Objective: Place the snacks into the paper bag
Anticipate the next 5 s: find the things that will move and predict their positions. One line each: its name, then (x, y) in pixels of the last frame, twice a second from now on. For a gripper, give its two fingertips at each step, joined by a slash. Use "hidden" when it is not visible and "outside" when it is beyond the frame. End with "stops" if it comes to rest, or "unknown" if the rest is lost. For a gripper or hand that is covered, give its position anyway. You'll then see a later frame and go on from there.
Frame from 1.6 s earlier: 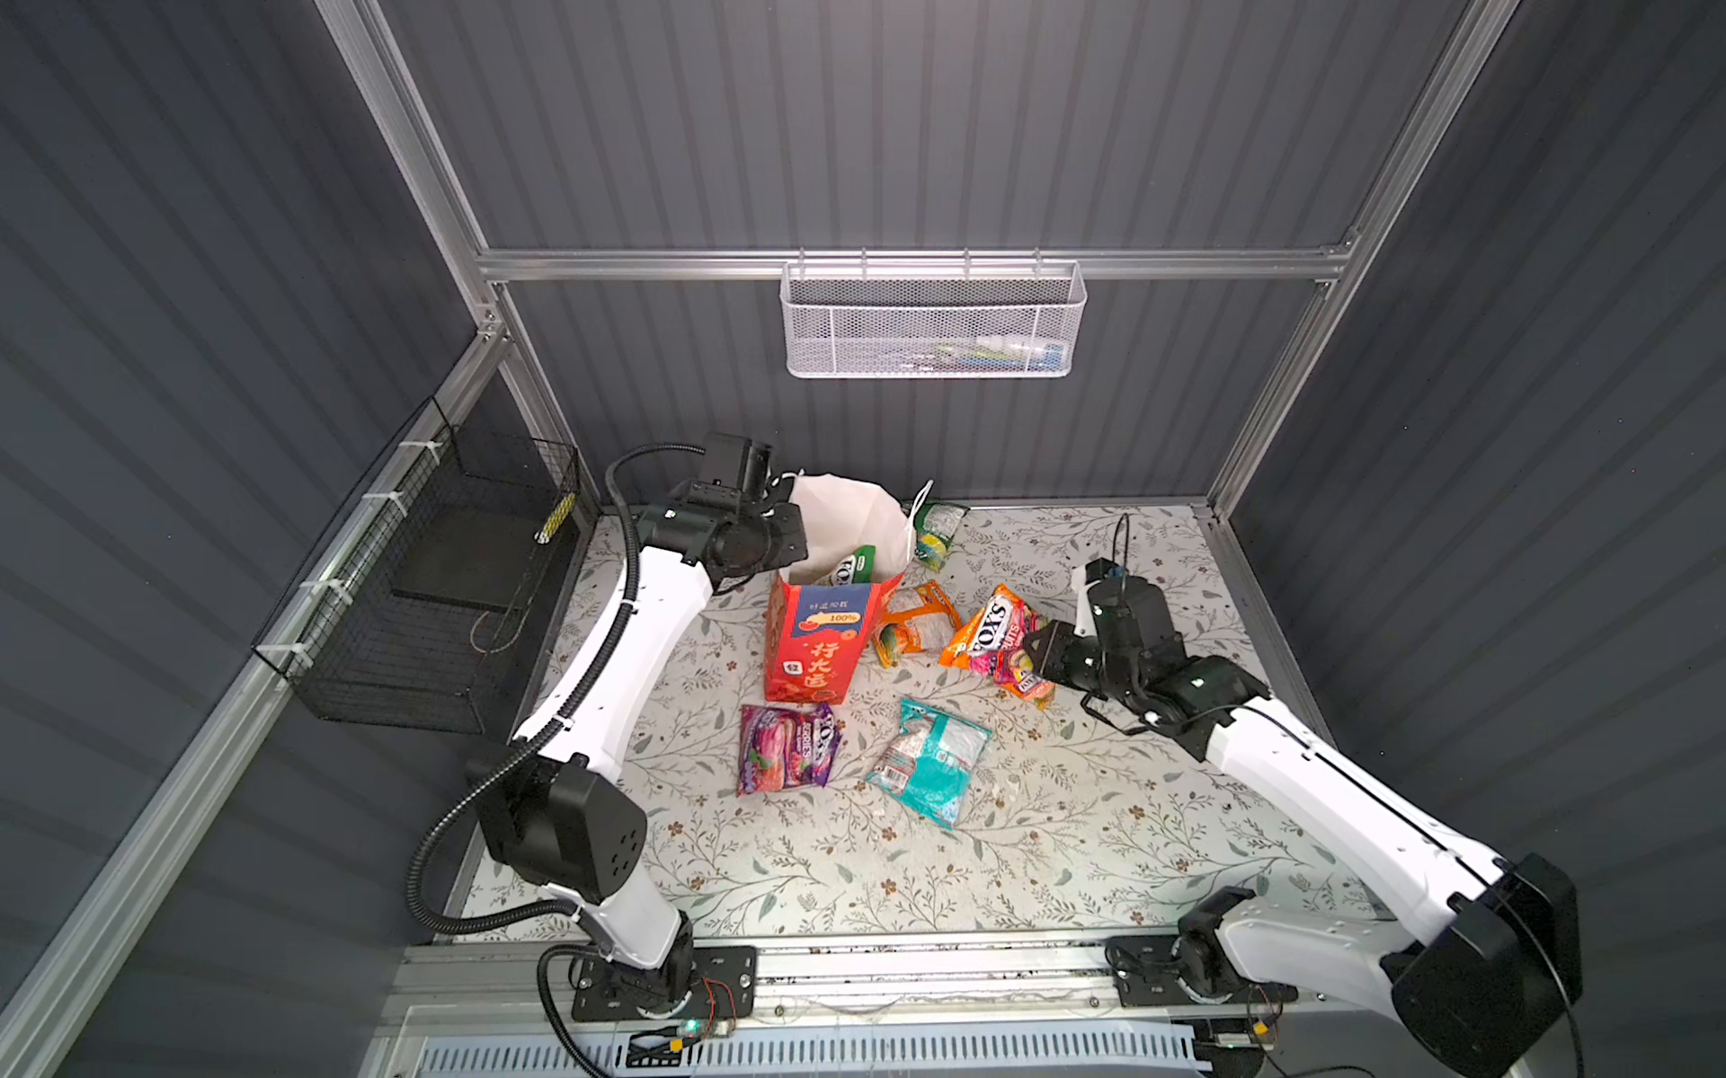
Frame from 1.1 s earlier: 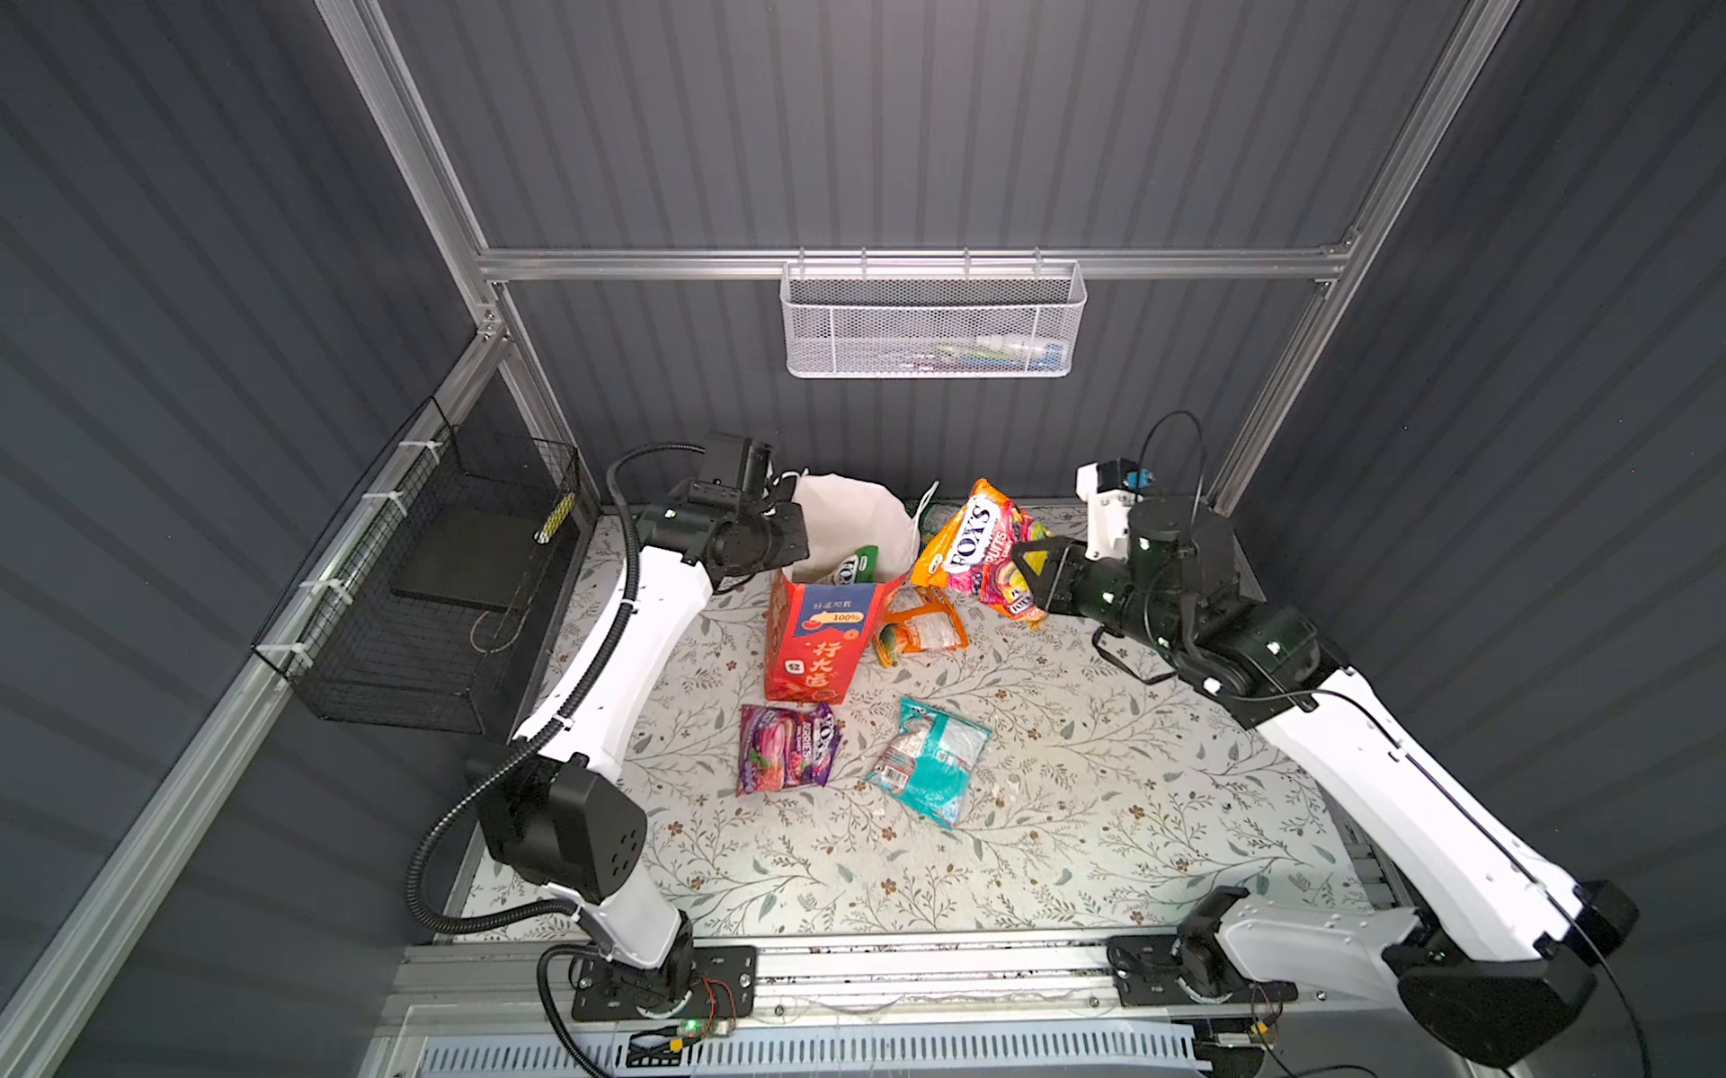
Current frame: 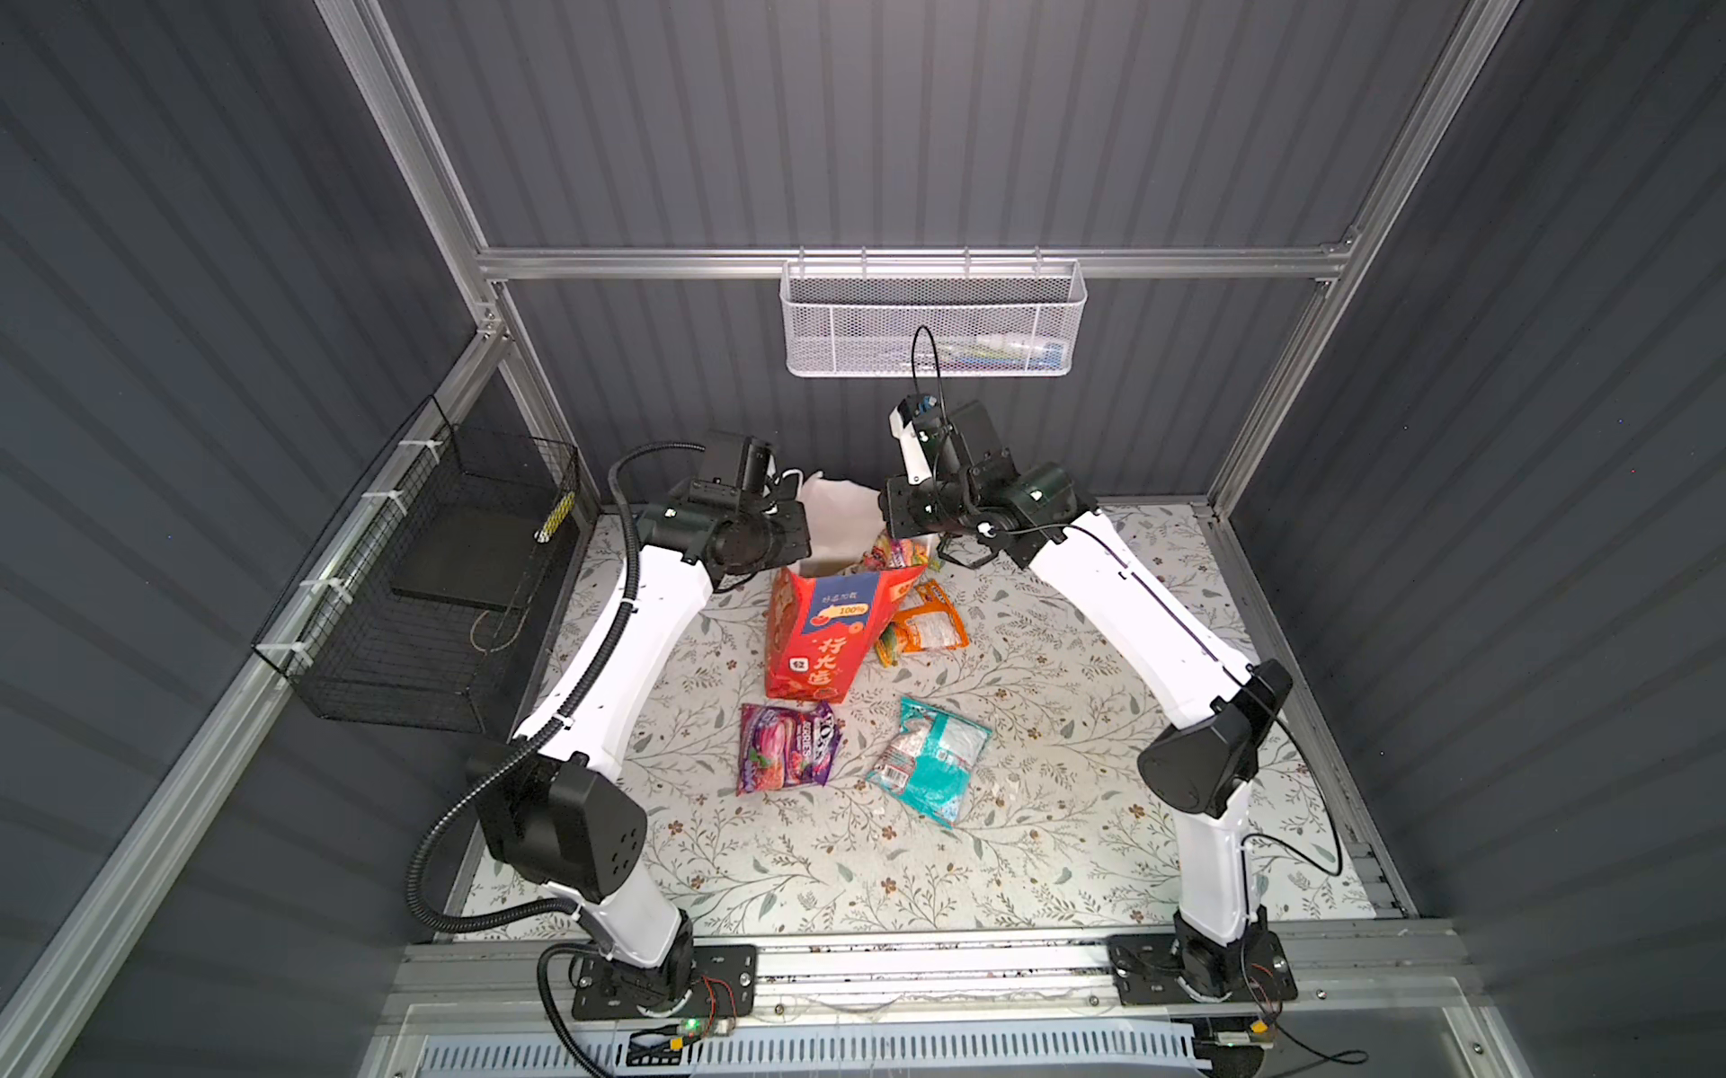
red paper bag: (836, 590) (842, 590) (847, 590) (847, 590) (845, 589) (839, 585) (849, 588) (918, 580) (1035, 595) (1083, 642) (1085, 660)
orange and pink Fox's candy packet: (901, 561) (899, 561) (898, 561) (898, 561) (892, 558) (874, 550) (815, 552) (886, 562) (976, 555) hidden hidden
robot's left gripper: (796, 542)/(798, 541) (799, 541)/(800, 541) (799, 541)/(800, 541) (799, 542)/(800, 541) (799, 542)/(800, 541) (792, 541)/(793, 541) (765, 546)/(767, 546) (841, 524)/(842, 524) (1004, 548)/(1005, 548) (1050, 593)/(1052, 593) (1055, 602)/(1072, 603)
robot's right gripper: (877, 498)/(893, 496) (866, 500)/(914, 493) (946, 527)/(1006, 541) (917, 524)/(965, 541) (920, 514)/(943, 523) (909, 507)/(909, 507) (863, 474)/(863, 474) (964, 484)/(965, 484) (1124, 497)/(1125, 498) (1146, 549)/(1146, 549) (1142, 564)/(1142, 564)

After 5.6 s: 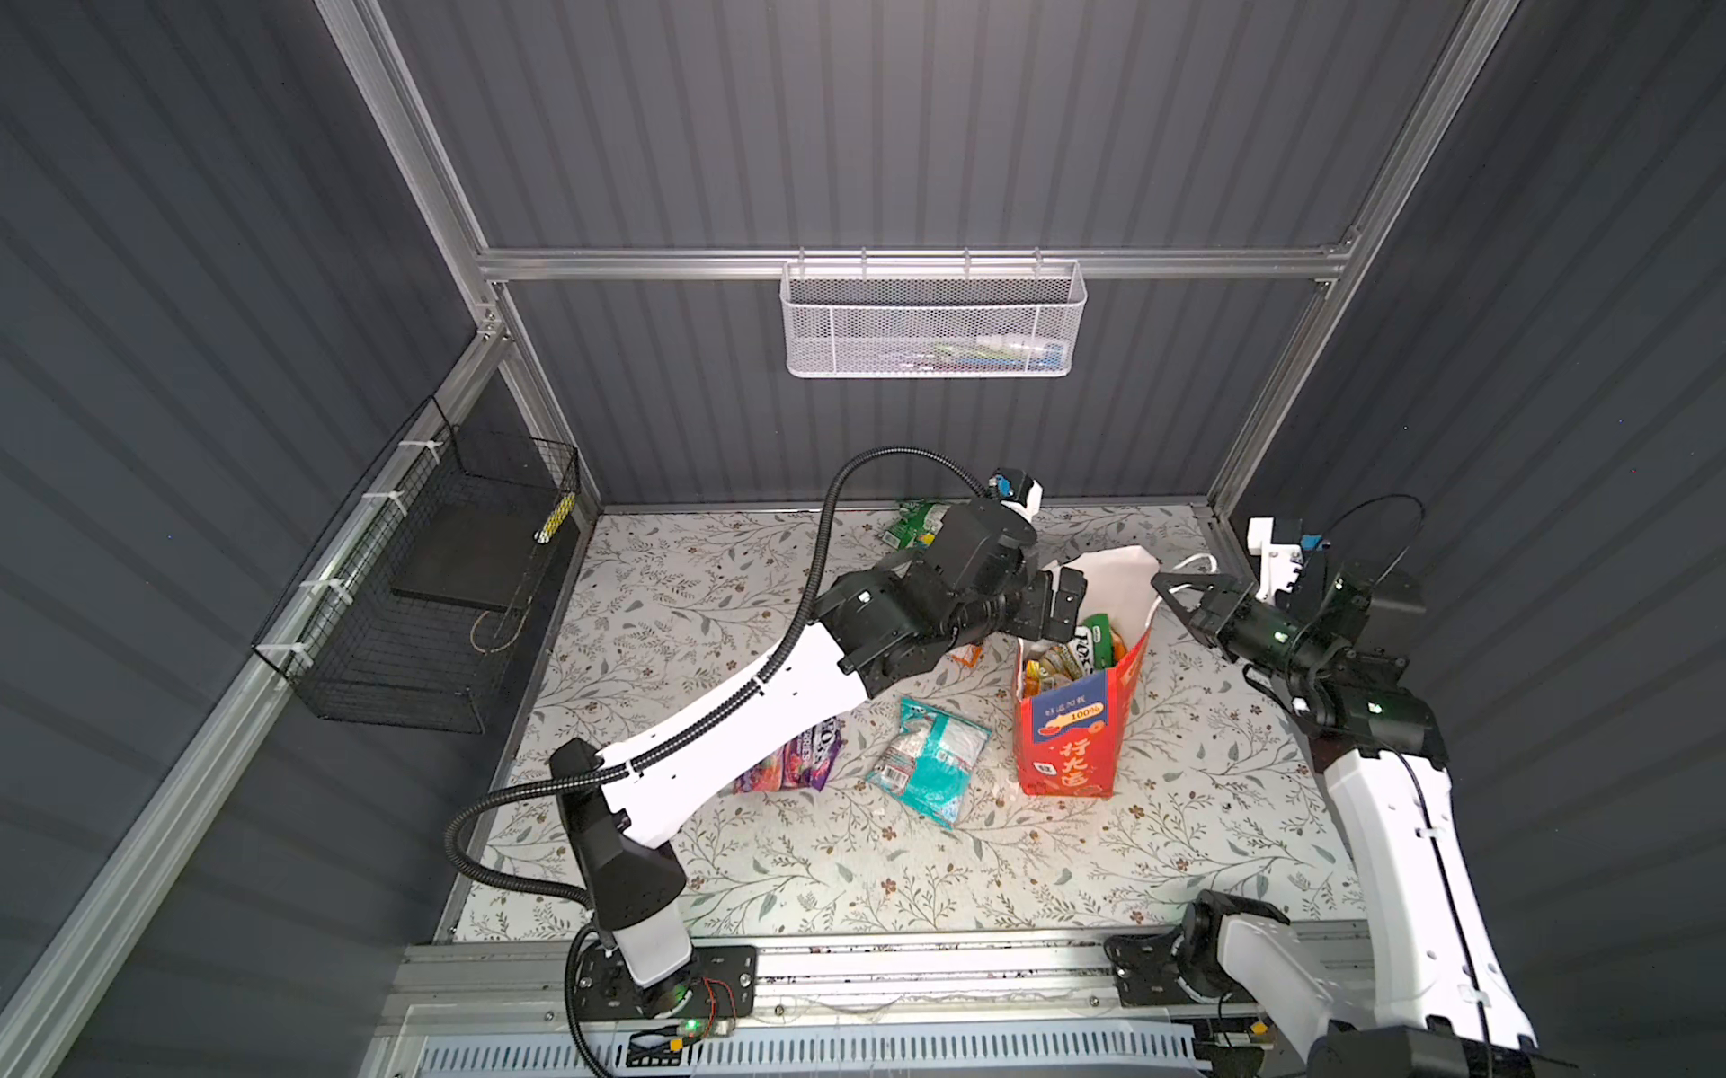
purple candy packet: (787, 747) (787, 747) (787, 747) (787, 747) (789, 742) (789, 736) (793, 715) (836, 651) (1009, 584) (1160, 605) (1133, 638)
robot's left gripper: (1000, 569)/(1083, 588) (857, 633)/(940, 646) (750, 732)/(823, 723) (755, 757)/(822, 744) (759, 756)/(821, 743) (777, 750)/(802, 744) (777, 729)/(797, 724) (800, 666)/(820, 661) (971, 580)/(994, 583) (1126, 596)/(1150, 607) (1106, 619)/(1128, 631)
robot's right gripper: (1157, 580)/(1157, 580) (1186, 608)/(1186, 609) (1197, 628)/(1199, 629) (1199, 635)/(1202, 636) (1196, 636)/(1199, 638) (1195, 637)/(1198, 639) (1194, 638)/(1197, 639) (1194, 638)/(1196, 640) stops

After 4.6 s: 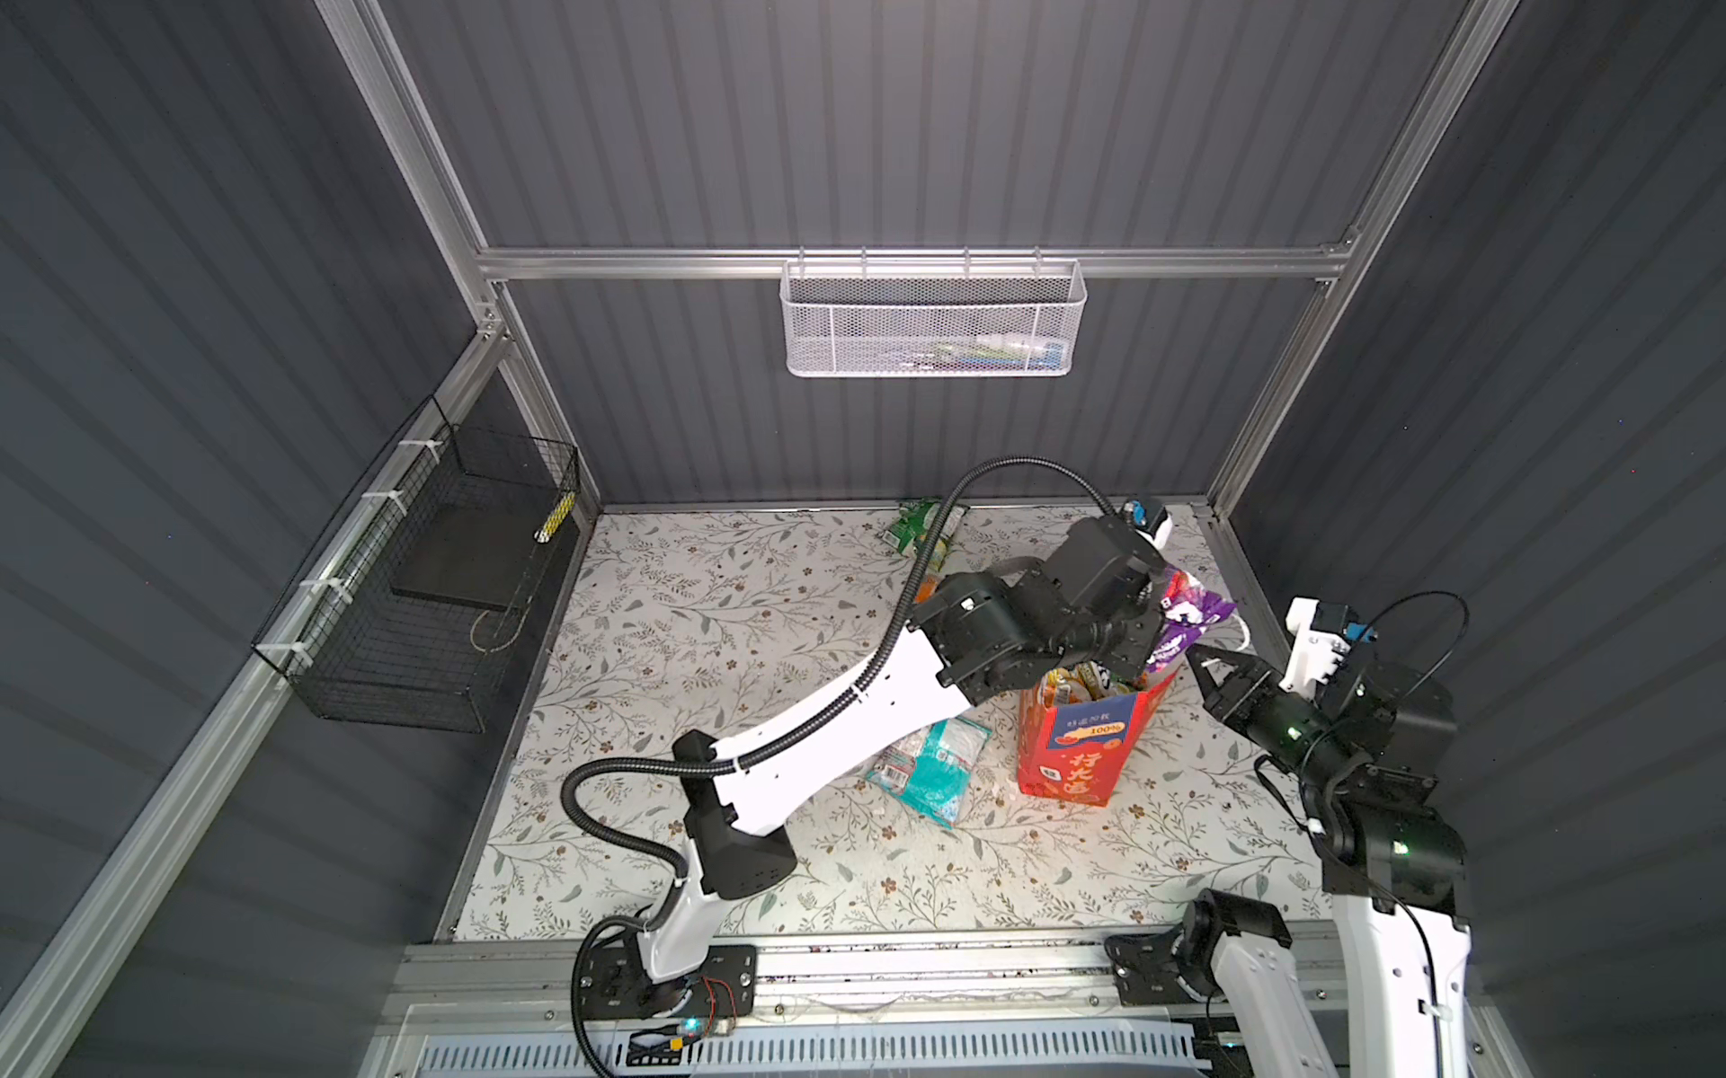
purple candy packet: (1173, 614) (1126, 642) (1094, 657) stops
teal snack packet: (928, 760) (928, 760) (928, 760) (928, 760) (928, 760) (928, 760) (933, 762) (937, 762) (935, 757) (917, 738) (918, 668)
robot's left gripper: (1124, 604)/(1148, 615) (1101, 619)/(1124, 631) (1095, 611)/(1144, 635) (1090, 582)/(1172, 622) (941, 630)/(1020, 672) (893, 721)/(960, 753) (893, 741)/(955, 766) (908, 741)/(961, 760) (928, 750)/(944, 754) (913, 731)/(923, 733) (891, 682)/(902, 683)

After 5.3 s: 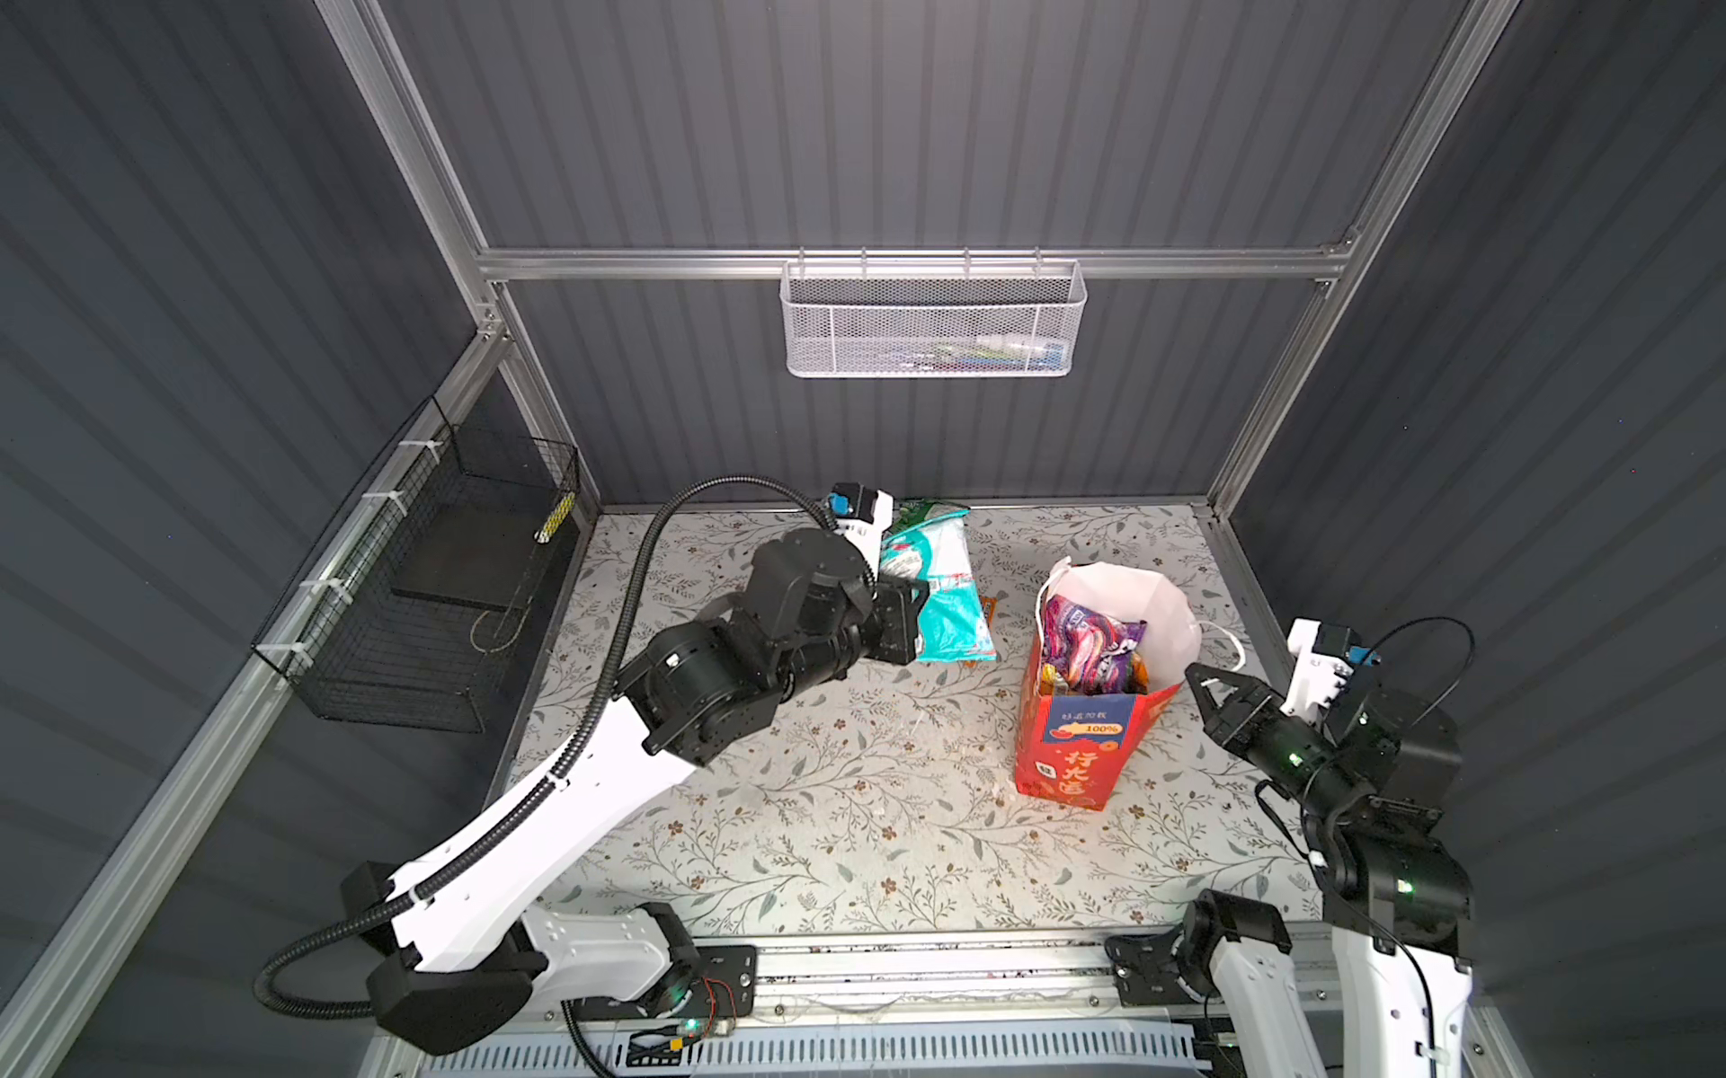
teal snack packet: (936, 588) (1041, 584) (1101, 623) (1117, 634) (1122, 639) hidden (1100, 666) stops
robot's left gripper: (917, 589)/(929, 590) (1087, 575)/(1100, 580) (1112, 602)/(1123, 608) (1104, 612)/(1133, 626) (1132, 638)/(1160, 653) (1125, 627)/(1187, 667) (956, 601)/(1040, 647) (877, 623)/(947, 642) (895, 609)/(952, 618) (901, 612)/(953, 619) (927, 618)/(941, 618)

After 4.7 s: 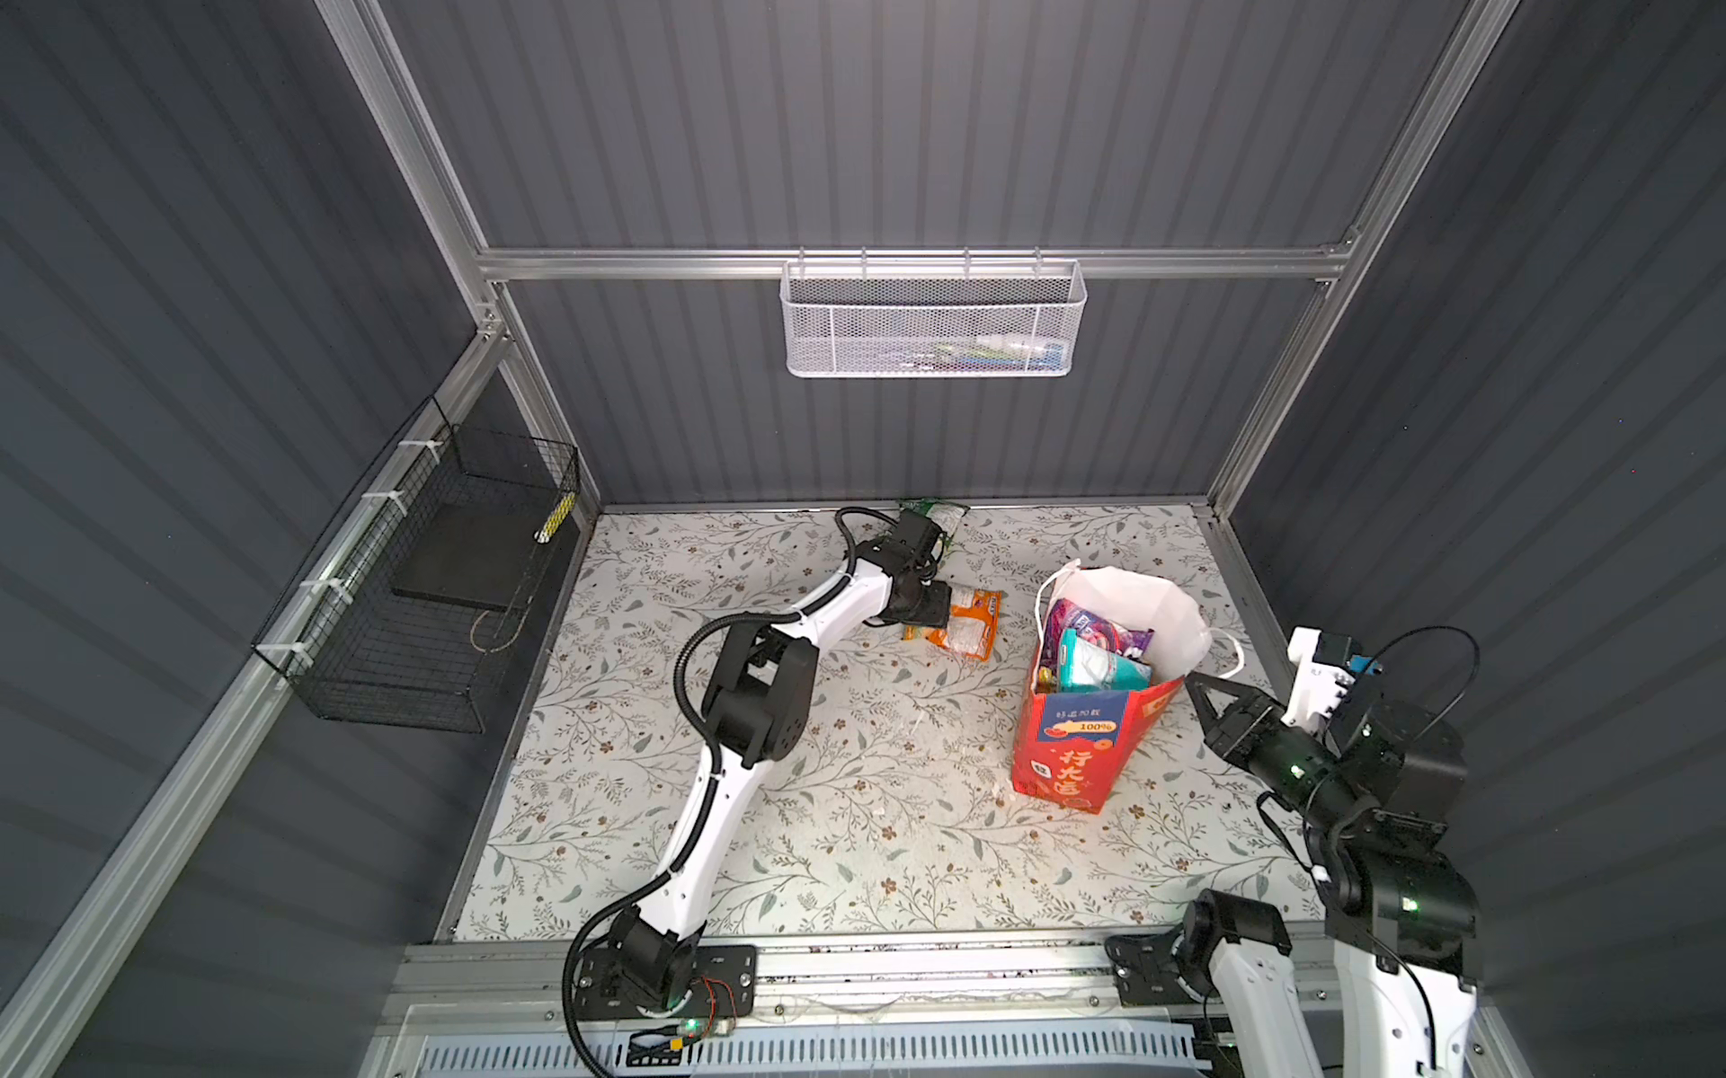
orange snack packet: (955, 623) (944, 641) (925, 633) (928, 586) (1017, 576) (1150, 625) (1135, 649) (1117, 653) stops
robot's left gripper: (915, 615)/(946, 618) (921, 637)/(929, 637) (898, 626)/(905, 625) (863, 603)/(871, 602) (961, 550)/(971, 552) (1123, 603)/(1134, 608) (1096, 597)/(1109, 604) (1102, 560)/(1123, 572) (1037, 560)/(1119, 610) (1010, 554)/(1087, 594) (1007, 564)/(1043, 580)
robot's right gripper: (1189, 674)/(1193, 677) (1189, 677)/(1194, 680) (1189, 678)/(1193, 680) (1188, 680)/(1192, 683) (1187, 683)/(1192, 685) (1188, 685)/(1193, 687) (1188, 686)/(1193, 688) (1188, 686)/(1193, 688) (1187, 684)/(1198, 689) (1218, 660)/(1254, 684) (1212, 620)/(1235, 639)

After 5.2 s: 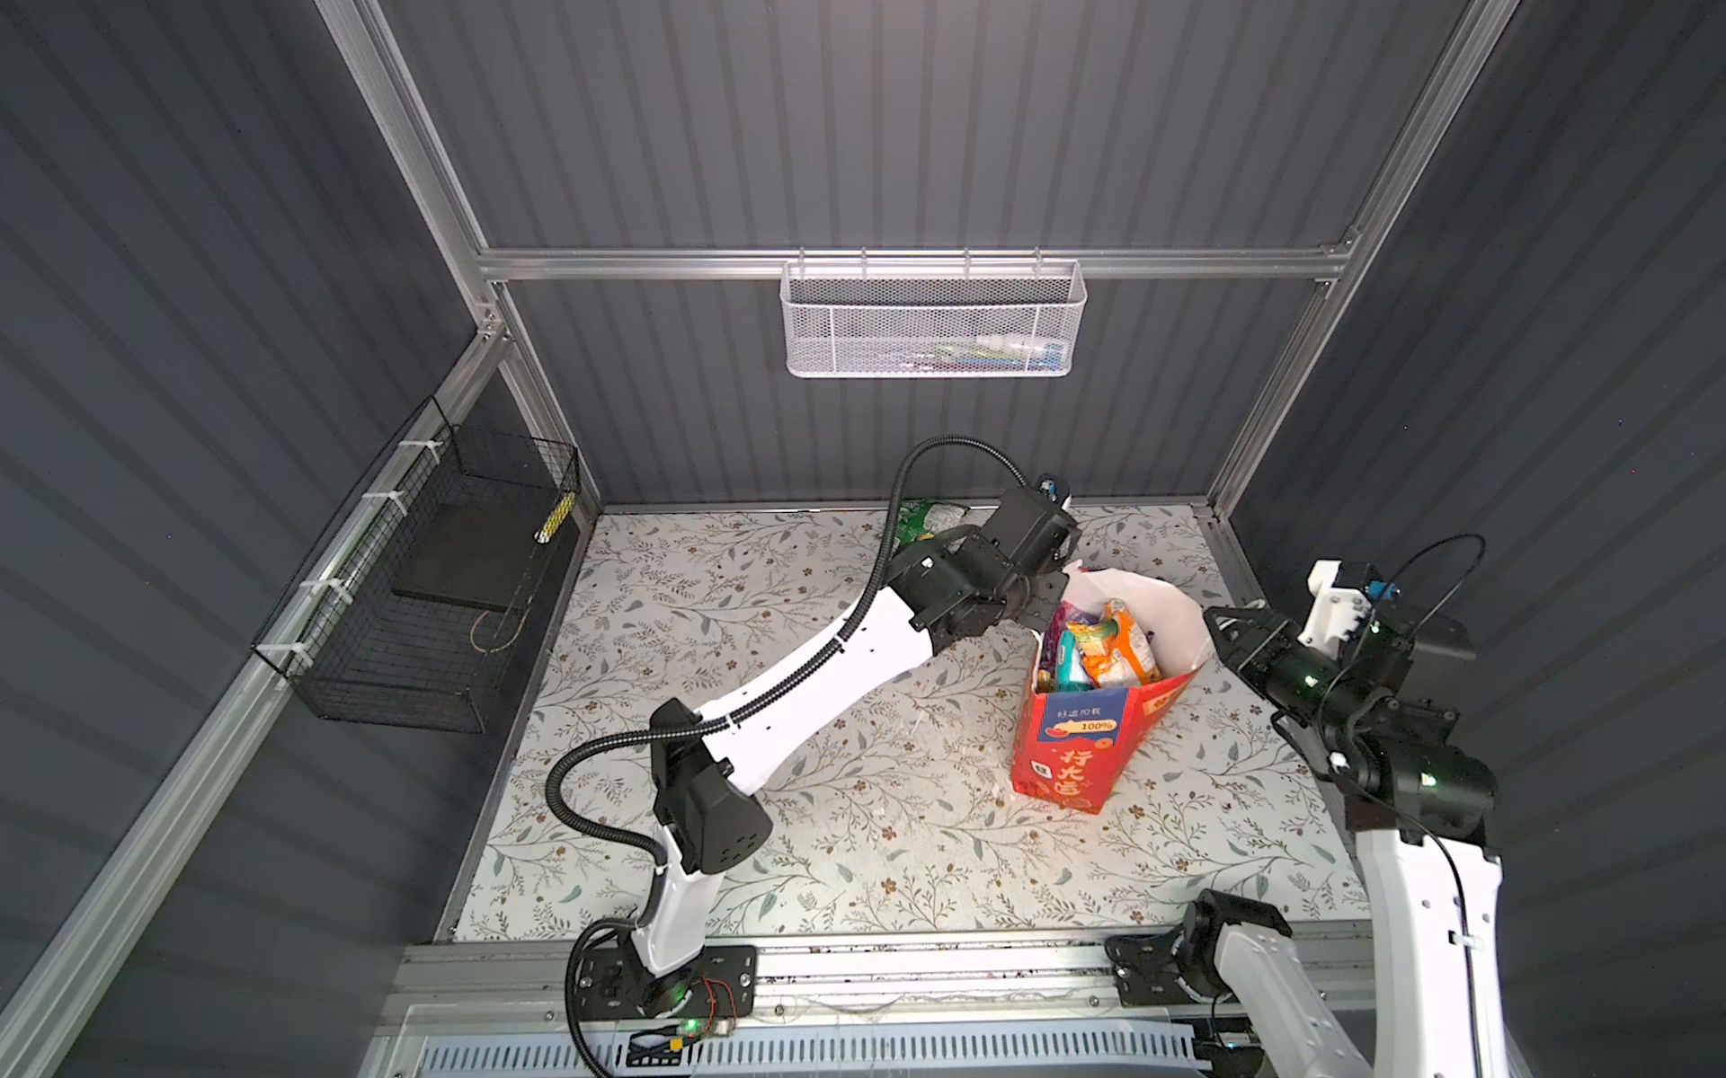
red paper bag: (1103, 687) (1071, 685) (1023, 694) stops
purple candy packet: (1084, 647) (1065, 632) hidden (1017, 652) stops
teal snack packet: (1087, 671) (1051, 658) (989, 672) stops
orange snack packet: (1114, 649) (1082, 641) (1021, 656) stops
robot's left gripper: (1024, 570)/(1038, 577) (1028, 564)/(1029, 565) (985, 583)/(986, 583) (970, 591)/(971, 591) (959, 580)/(991, 589) (859, 565)/(945, 589) (817, 573)/(891, 575) (858, 550)/(915, 548) (873, 548)/(922, 546) (891, 535)/(927, 523) (909, 535)/(916, 532)
robot's right gripper: (1209, 610)/(1220, 620) (1146, 586)/(1146, 586) (1108, 597)/(1109, 597) (1104, 602)/(1104, 603) (1107, 612)/(1107, 612) (1116, 624)/(1116, 624) (1118, 635)/(1119, 635) (1115, 644)/(1115, 644) stops

